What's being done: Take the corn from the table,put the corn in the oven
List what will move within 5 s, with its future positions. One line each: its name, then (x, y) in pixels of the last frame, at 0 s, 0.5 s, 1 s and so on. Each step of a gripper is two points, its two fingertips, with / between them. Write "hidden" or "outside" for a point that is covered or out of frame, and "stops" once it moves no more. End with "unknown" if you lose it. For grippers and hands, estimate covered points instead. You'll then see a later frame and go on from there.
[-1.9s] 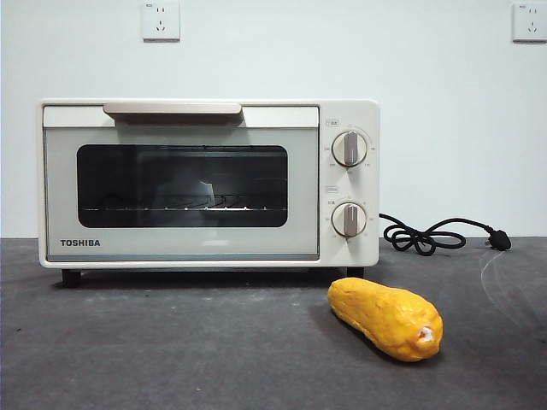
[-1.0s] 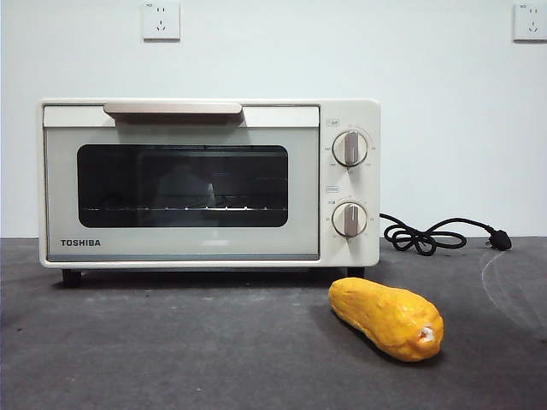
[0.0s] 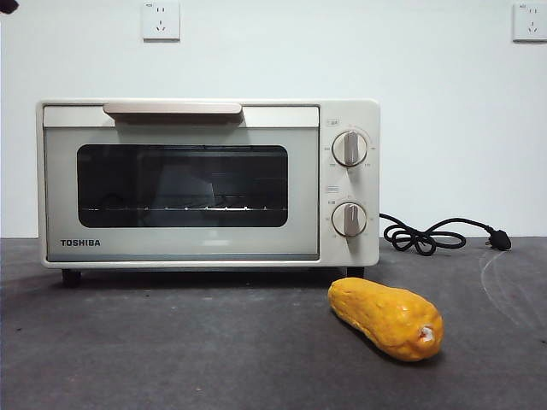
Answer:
yellow corn: (386, 319) (386, 319) (386, 319) (386, 319) (386, 319) (386, 319) (386, 320) (366, 156) (383, 48) (398, 27) (399, 28)
oven door with glass window: (181, 182) (181, 182) (181, 182) (181, 182) (181, 182) (181, 182) (181, 182) (181, 182) (181, 182) (178, 181) (168, 222)
left gripper: (12, 9)/(16, 5) (38, 21)/(43, 16) (54, 25)/(59, 19) (57, 24)/(62, 19) (57, 24)/(62, 19) (54, 30)/(59, 25) (58, 33)/(63, 28) (118, 50)/(122, 45) (156, 81)/(161, 75) (160, 101)/(165, 97) (155, 127)/(161, 122)
right gripper: outside (474, 20)/(480, 25) (419, 62)/(425, 67) (349, 116)/(385, 140) (322, 201)/(407, 226) (309, 282)/(406, 293) (350, 301)/(389, 299) (337, 139)/(373, 138) (353, 26)/(386, 25) (368, 4)/(398, 1) (370, 6)/(400, 2)

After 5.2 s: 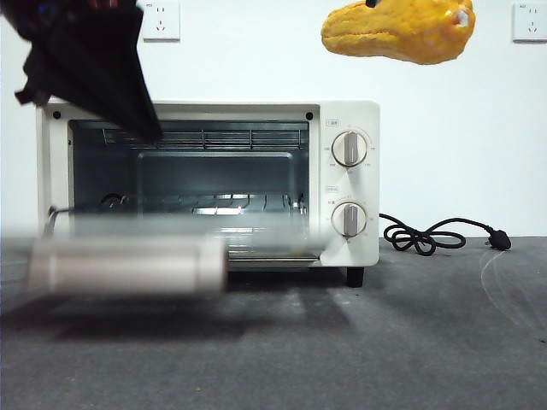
yellow corn: (399, 28) (311, 2) (165, 64) (177, 169) (178, 176) (184, 192) (174, 197) stops
oven door with glass window: (162, 246) (167, 282) stops
left gripper: (154, 139)/(160, 134) (81, 3)/(87, 1) outside outside outside outside outside outside outside outside outside
right gripper: (370, 6)/(400, 2) outside (145, 37)/(177, 43) (166, 171)/(183, 154) (172, 184)/(187, 163) (177, 193)/(169, 169) (161, 188)/(125, 163) (141, 176)/(117, 146) (97, 161)/(151, 103) outside outside

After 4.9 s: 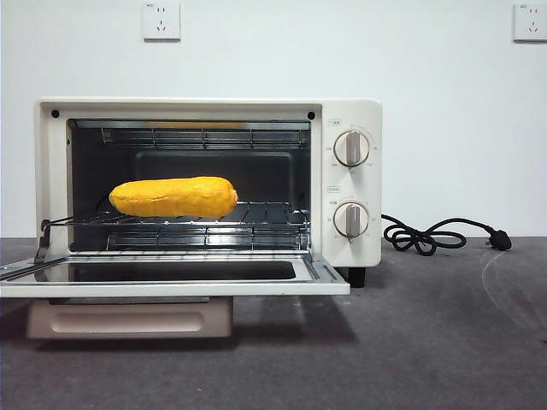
yellow corn: (174, 197) (174, 197) (174, 197) (174, 197) (174, 196) (175, 191) (184, 180) (194, 190) stops
oven door with glass window: (167, 282) (167, 282) (167, 282) (167, 282) (166, 276) (166, 259) (171, 185) (181, 182) stops
left gripper: outside outside outside outside (0, 207)/(2, 200) (2, 274)/(2, 270) (34, 199)/(34, 195) (47, 134)/(47, 130) (50, 85)/(50, 81) (38, 61)/(38, 57) outside

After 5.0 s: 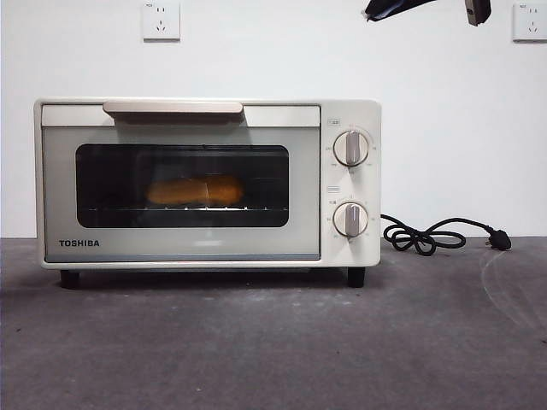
right gripper: (364, 14)/(370, 20) (364, 14)/(370, 20) (365, 14)/(371, 21) (367, 18)/(373, 25) (373, 39)/(379, 46) (373, 43)/(380, 50) (373, 40)/(379, 47) stops

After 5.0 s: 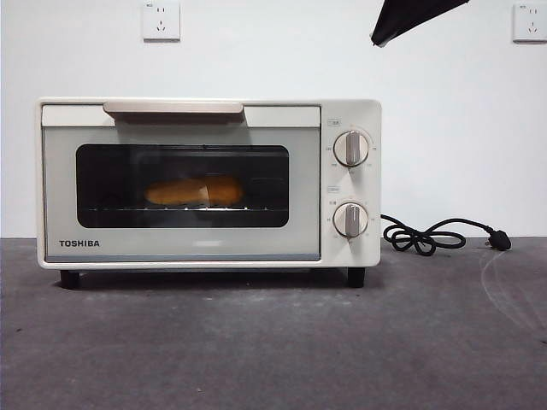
right gripper: (372, 39)/(379, 46) (372, 39)/(379, 46) (372, 39)/(379, 46) (387, 44)/(393, 50) (521, 72)/(525, 77) outside outside outside outside outside outside

